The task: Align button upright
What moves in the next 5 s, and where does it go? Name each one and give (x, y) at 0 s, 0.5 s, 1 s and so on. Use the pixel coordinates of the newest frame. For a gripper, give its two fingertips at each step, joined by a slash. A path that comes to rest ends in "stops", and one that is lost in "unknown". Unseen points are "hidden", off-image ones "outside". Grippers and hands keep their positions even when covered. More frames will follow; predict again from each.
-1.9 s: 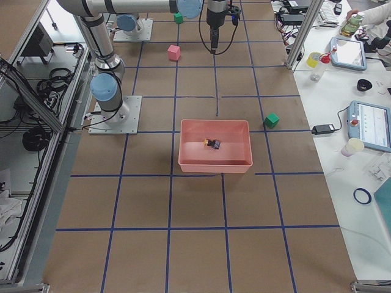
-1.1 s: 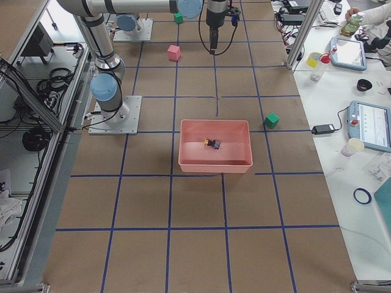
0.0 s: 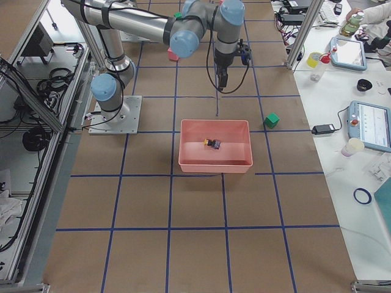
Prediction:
yellow-capped black push button: (212, 143) (212, 143) (212, 143) (212, 143) (212, 143) (213, 145) (213, 139) (218, 121) (229, 91) (231, 71) (232, 59)
robot's right gripper: (218, 76)/(220, 91) (217, 117)/(216, 133) (214, 129)/(210, 143) (215, 136)/(211, 150) (213, 138)/(209, 152) (212, 143)/(210, 149) (211, 140)/(209, 146) (215, 124)/(214, 130) (228, 84)/(230, 90) (230, 61)/(233, 65) (231, 58)/(234, 62)

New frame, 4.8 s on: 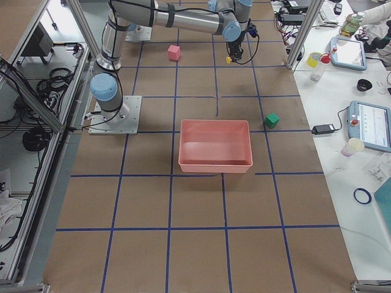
robot's left gripper: outside outside outside outside outside outside (220, 1)/(223, 9) (220, 10)/(223, 18) (220, 22)/(222, 30) (223, 28)/(224, 37) (226, 31)/(227, 39)
robot's right gripper: (231, 58)/(234, 62) (230, 58)/(232, 62) (229, 59)/(230, 63) (228, 59)/(229, 63) (227, 59)/(228, 64) (226, 54)/(229, 63) (221, 45)/(227, 55) (211, 43)/(219, 55) (205, 46)/(213, 58) (206, 51)/(214, 63) (207, 42)/(212, 54)

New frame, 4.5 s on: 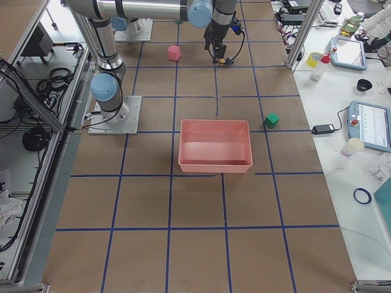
robot's left gripper: (223, 28)/(224, 37) (226, 31)/(227, 39) (225, 38)/(226, 46) (226, 35)/(228, 43) (231, 29)/(233, 37) (231, 28)/(233, 36) (230, 30)/(232, 38) (226, 33)/(228, 41) (224, 37)/(228, 44) (224, 44)/(229, 51) (225, 52)/(230, 59)
robot's right gripper: (207, 51)/(214, 63) (207, 41)/(211, 53) (207, 39)/(208, 50) (207, 39)/(208, 51) (207, 45)/(208, 55) (203, 44)/(204, 55) (207, 40)/(209, 52) (215, 38)/(217, 50) (217, 40)/(218, 52) (214, 37)/(216, 48) (213, 38)/(216, 49)

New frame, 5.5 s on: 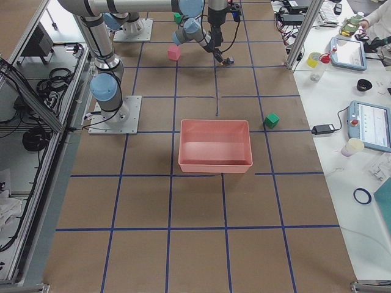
yellow-capped black push button: (227, 61) (227, 61) (227, 61) (227, 61) (229, 58) (233, 52) (234, 43) (227, 44) (221, 44) (218, 49) (216, 54)
robot's left gripper: (222, 55)/(226, 63) (222, 57)/(225, 65) (223, 58)/(225, 66) (224, 59)/(225, 65) (225, 60)/(226, 65) (231, 53)/(232, 57) (232, 43)/(233, 46) (223, 41)/(226, 42) (218, 47)/(224, 47) (215, 53)/(221, 53) (215, 52)/(221, 52)

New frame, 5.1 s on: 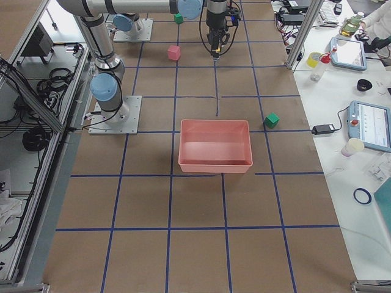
robot's left gripper: (215, 53)/(221, 53) (214, 56)/(220, 56) (214, 58)/(220, 58) (213, 58)/(220, 58) (217, 50)/(229, 48) (222, 36)/(228, 36) (217, 17)/(218, 22) outside outside outside outside

